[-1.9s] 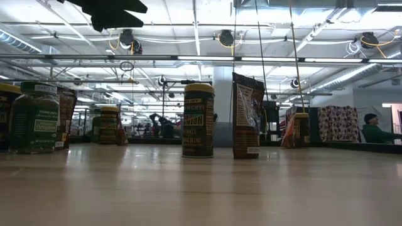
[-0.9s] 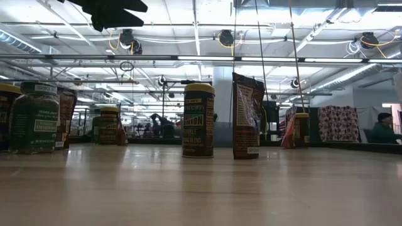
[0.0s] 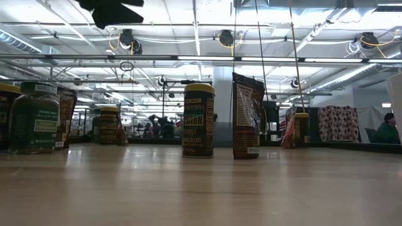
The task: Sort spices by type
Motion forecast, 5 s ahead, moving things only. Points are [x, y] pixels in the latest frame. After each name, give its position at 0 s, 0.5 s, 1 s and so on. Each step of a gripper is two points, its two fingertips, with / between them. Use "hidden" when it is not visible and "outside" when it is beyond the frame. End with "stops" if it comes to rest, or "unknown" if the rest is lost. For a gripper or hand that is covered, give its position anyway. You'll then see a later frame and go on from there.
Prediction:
green-labelled oregano jar: [35, 117] [35, 117] [35, 117] [35, 117] [35, 118] [35, 118] [35, 118] [43, 107] [51, 95] [132, 83] [232, 70]
robot's left gripper: [144, 19]/[143, 2] [124, 24]/[119, 2] [69, 31]/[56, 7] [49, 63]/[16, 54] [65, 74]/[42, 68] [54, 93]/[29, 89] [50, 104]/[25, 102] [49, 104]/[26, 101] [58, 88]/[38, 82] [148, 35]/[140, 23] [247, 30]/[245, 23]
robot's right gripper: outside outside outside/[231, 12] [226, 23]/[210, 39] [231, 35]/[212, 50] [230, 31]/[211, 48] [226, 35]/[209, 50] [226, 35]/[209, 50] [235, 29]/[218, 47] [273, 9]/[259, 31] [306, 22]/[299, 38]

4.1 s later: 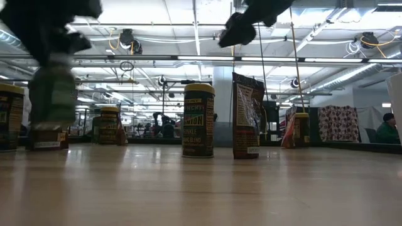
green-labelled oregano jar: [53, 93] [152, 80] [251, 68] [267, 85] [261, 109] [257, 124] stops
robot's left gripper: [70, 77]/[51, 69] [169, 33]/[164, 23] [258, 42]/[257, 36] [266, 95]/[266, 94] [256, 101]/[256, 99] [257, 100]/[256, 98] [242, 63]/[238, 58] [191, 10]/outside [161, 16]/[156, 2] [154, 25]/[150, 12] [153, 32]/[148, 21]
robot's right gripper: [241, 22]/[224, 42] [283, 9]/[268, 32] [311, 28]/[305, 43] [322, 63]/[316, 75] [315, 56]/[309, 69] [315, 56]/[309, 69] [308, 52]/[303, 66] [275, 61]/[269, 72] [263, 79]/[261, 88] [255, 96]/[255, 104] [251, 106]/[252, 112]

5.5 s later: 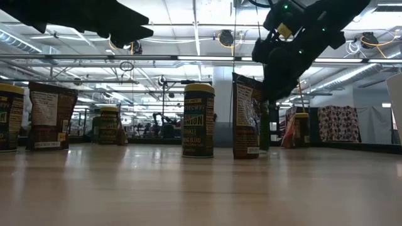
green-labelled oregano jar: [258, 123] [263, 68] [323, 26] [367, 3] hidden hidden hidden hidden hidden hidden hidden
robot's left gripper: [153, 32]/[148, 21] [153, 30]/[147, 18] [153, 29]/[147, 17] [153, 29]/[148, 16] [154, 26]/[148, 13] [154, 26]/[148, 13] [154, 23]/[149, 9] [154, 24]/[149, 11] [156, 26]/[151, 13] [149, 50]/[152, 42] [114, 59]/[121, 59]
robot's right gripper: [252, 105]/[252, 109] [255, 48]/[253, 56] outside outside outside outside outside outside outside outside outside/[263, 3]

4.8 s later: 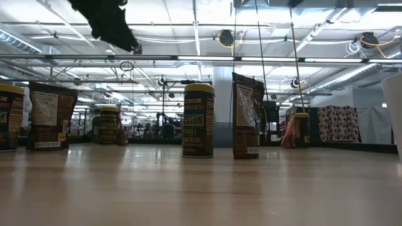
green-labelled glass spice jar: [99, 126] [99, 126] [99, 126] [99, 126] [98, 126] [97, 126] [96, 126] [111, 86] [141, 46] [161, 33] [165, 76]
robot's left gripper: [132, 51]/[137, 47] [95, 90]/[105, 90] [95, 103]/[106, 104] [100, 111]/[110, 112] [96, 115]/[107, 117] [95, 115]/[105, 117] [96, 114]/[103, 115] [109, 75]/[116, 75] [143, 35]/[148, 26] [160, 16]/outside [173, 72]/[161, 57]
robot's right gripper: outside/[290, 6] outside/[251, 14] [273, 21]/[253, 34] [268, 29]/[248, 41] [267, 27]/[247, 40] [267, 27]/[247, 40] [267, 27]/[247, 40] [273, 28]/[252, 40] outside/[269, 15] outside/[279, 13] [306, 14]/[288, 35]

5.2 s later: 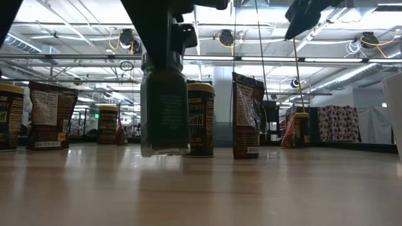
green-labelled glass spice jar: [165, 104] [166, 109] [166, 114] stops
robot's left gripper: [173, 84]/[160, 72] [174, 84]/[161, 72] [184, 82]/[168, 69] [185, 52]/[169, 42] [154, 2]/outside [152, 7]/outside [153, 27]/[154, 21] stops
robot's right gripper: [306, 17]/[289, 37] [302, 13]/[285, 33] [302, 13]/[285, 33] [296, 8]/[280, 29] [256, 11]/[242, 29] outside/[197, 28] [164, 29]/[157, 53] [165, 63]/[160, 78] [168, 68]/[163, 81] [169, 71]/[164, 81] [162, 65]/[157, 76]

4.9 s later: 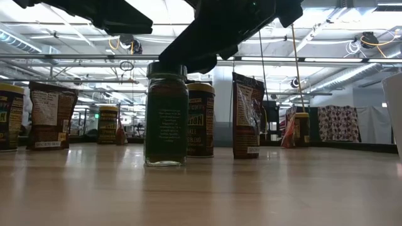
green-labelled glass spice jar: [166, 114] [167, 114] [169, 114] [174, 102] [237, 32] hidden hidden hidden hidden hidden hidden
robot's left gripper: [153, 30]/[153, 24] [153, 30]/[152, 23] [153, 30]/[152, 23] [153, 30]/[152, 24] [153, 31]/[152, 24] [154, 25]/[154, 16] [162, 18]/[162, 2] [178, 10]/outside [178, 1]/outside stops
robot's right gripper: [163, 59]/[158, 72] [160, 79]/[156, 88] [162, 80]/[157, 88] [167, 71]/[161, 79] outside outside outside outside outside outside outside

